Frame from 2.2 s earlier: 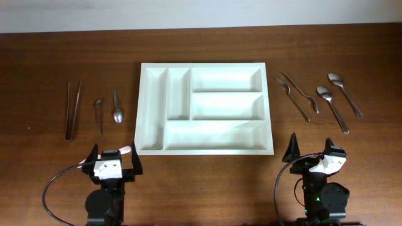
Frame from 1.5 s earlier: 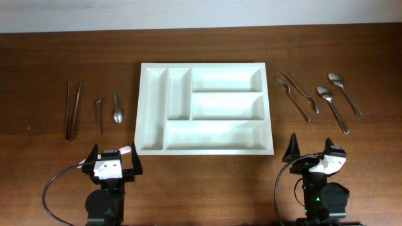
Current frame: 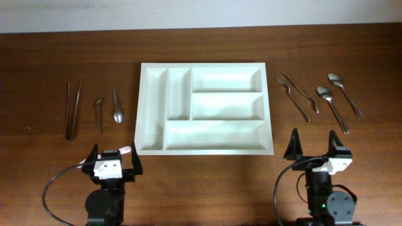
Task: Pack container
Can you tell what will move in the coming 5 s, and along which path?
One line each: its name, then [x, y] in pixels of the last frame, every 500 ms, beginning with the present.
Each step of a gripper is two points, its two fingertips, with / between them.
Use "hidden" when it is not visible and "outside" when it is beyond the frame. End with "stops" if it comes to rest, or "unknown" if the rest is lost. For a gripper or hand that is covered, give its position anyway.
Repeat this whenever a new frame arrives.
metal fork: [293, 99] [293, 99] [293, 99] [293, 99] [293, 99] [293, 99] [293, 96] [293, 87] [293, 79] [266, 83] [225, 104]
robot's right gripper: [295, 129]/[329, 131] [313, 69]/[353, 72] [299, 70]/[324, 62] [287, 84]/[302, 79] [293, 92]/[305, 89] [287, 93]/[298, 90] [286, 95]/[295, 92] [288, 98]/[289, 98] [290, 77]/[290, 77] [251, 78]/[251, 78] [222, 105]/[222, 105]

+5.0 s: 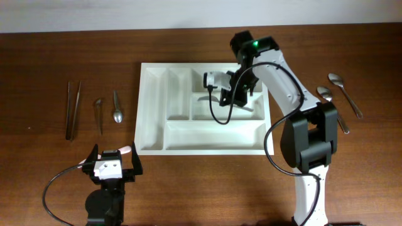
metal fork: hidden hidden [301, 92] [301, 92] [302, 92] [298, 90] [276, 97] [251, 106] [226, 116] stops
robot's right gripper: [222, 105]/[222, 105] [229, 97]/[232, 88] [294, 74]/[306, 65] [303, 89]/[314, 82] [300, 94]/[307, 90] [299, 93]/[299, 93] [265, 69]/[265, 69] [226, 86]/[226, 86] [225, 110]/[226, 104] [280, 76]/[286, 70] [322, 88]/[329, 85]

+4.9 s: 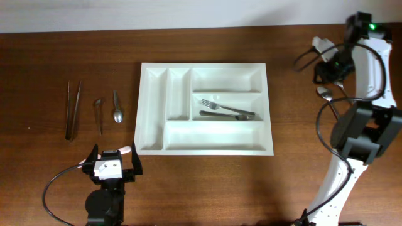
large metal spoon: [332, 107] [332, 107] [326, 97] [320, 87] [282, 67] [235, 75] [226, 82] [225, 89] stops
robot's right gripper: [317, 83]/[325, 80] [325, 102]/[332, 100] [324, 105]/[329, 104] [319, 90]/[319, 90] [256, 63]/[256, 63] [223, 74]/[223, 74] [223, 87]/[227, 63] [300, 62]/[318, 53] [352, 76]/[368, 73] [339, 92]/[353, 89] [335, 97]/[347, 94]

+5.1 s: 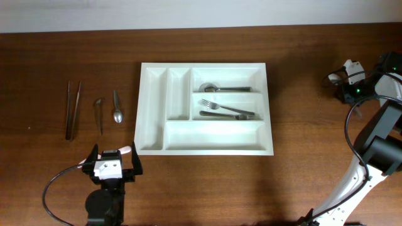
large metal spoon: [345, 94] [333, 90] [310, 74] [277, 65] [238, 71] [227, 83] [221, 82] stops
robot's left gripper: [98, 145]/[132, 143] [98, 145]/[132, 143] [98, 145]/[132, 143] [98, 145]/[132, 143] [98, 145]/[132, 143] [98, 145]/[132, 143] [98, 145]/[132, 143] [98, 145]/[132, 143] [98, 145]/[132, 143] [101, 152]/[135, 150] [91, 132]/[128, 140]
robot's right gripper: [337, 96]/[344, 94] [333, 94]/[333, 94] [312, 72]/[313, 72] [265, 63]/[265, 63] [236, 72]/[236, 71] [227, 80]/[227, 80] [225, 86]/[230, 68] [265, 47]/[290, 36] [283, 45]/[310, 38] stops

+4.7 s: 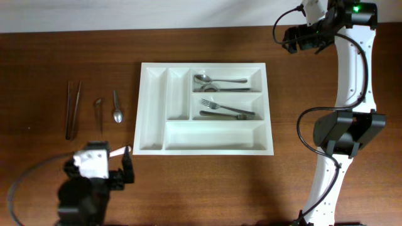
small metal teaspoon: [99, 115] hidden hidden hidden [99, 115] [99, 115] [99, 115] [99, 115] hidden hidden [182, 96]
robot's left gripper: [87, 148]/[126, 146] [101, 124]/[134, 136] [96, 121]/[124, 136] [87, 131]/[114, 140] [85, 121]/[105, 122] [80, 118]/[104, 111] [87, 120]/[106, 113] [94, 115]/[96, 114] [95, 104]/[95, 104] [142, 80]/[142, 80] [175, 85]/[182, 86]

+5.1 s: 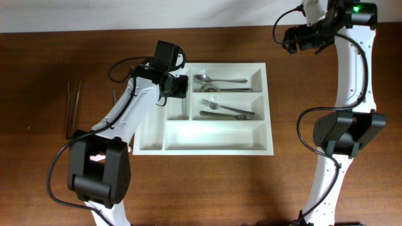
small metal teaspoon: [117, 108] [117, 108] [117, 108] [117, 108] [117, 107] [116, 105] [138, 68] [171, 73] [178, 86] [184, 96] [184, 96]
robot's left gripper: [172, 86]/[185, 87] [126, 86]/[144, 84] [102, 99]/[118, 93] [107, 108]/[123, 102] [118, 108]/[118, 108] [117, 106]/[117, 106] [144, 68]/[144, 68] [174, 74]/[174, 74] [176, 82]/[176, 82] [162, 96]/[180, 97] [123, 99]/[149, 101]

